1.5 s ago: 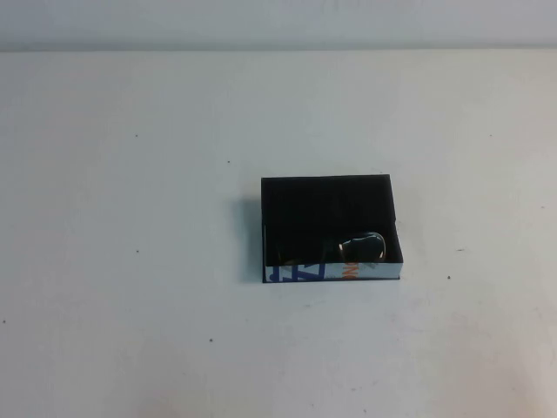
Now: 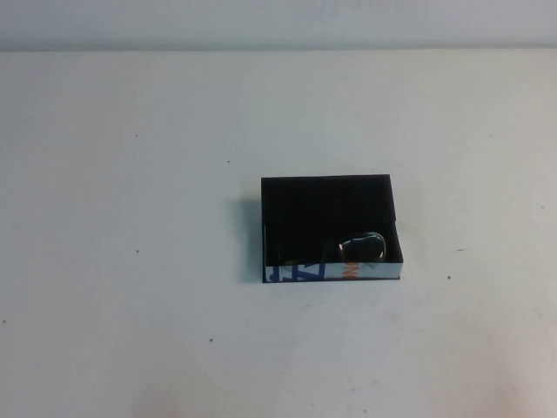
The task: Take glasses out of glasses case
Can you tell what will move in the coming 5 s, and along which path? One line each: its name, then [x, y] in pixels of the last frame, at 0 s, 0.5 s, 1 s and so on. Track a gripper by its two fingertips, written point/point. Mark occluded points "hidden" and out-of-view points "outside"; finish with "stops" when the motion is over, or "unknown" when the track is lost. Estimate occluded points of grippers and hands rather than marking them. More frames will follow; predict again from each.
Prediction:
black-framed glasses: [332, 252] [332, 252] [332, 252] [333, 253] [334, 258] [335, 262] [335, 262] [335, 262] [335, 241] [424, 165] [505, 280]
robot's right gripper: outside outside outside [485, 172]/[485, 172] [378, 214]/[378, 214] [339, 248]/[339, 236] [330, 256]/[332, 236] [328, 265]/[330, 246] [329, 245]/[330, 243] [418, 169]/[420, 168] [513, 279]/[515, 280]

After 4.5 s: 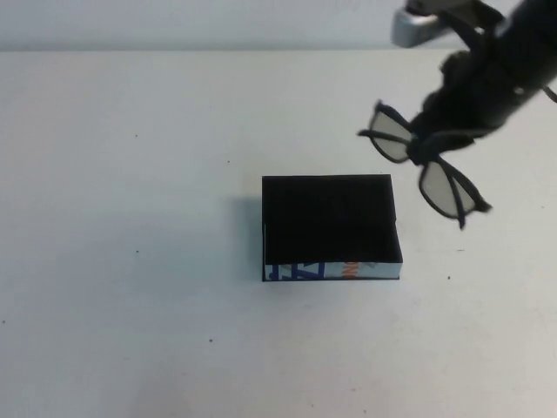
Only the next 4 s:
black-framed glasses: [424, 165] [505, 280] [503, 286] [497, 286] stops
robot's right gripper: [418, 169]/[420, 168] [513, 279]/[515, 280] [504, 280]/[509, 280] [512, 238]/[538, 239] outside outside outside outside outside

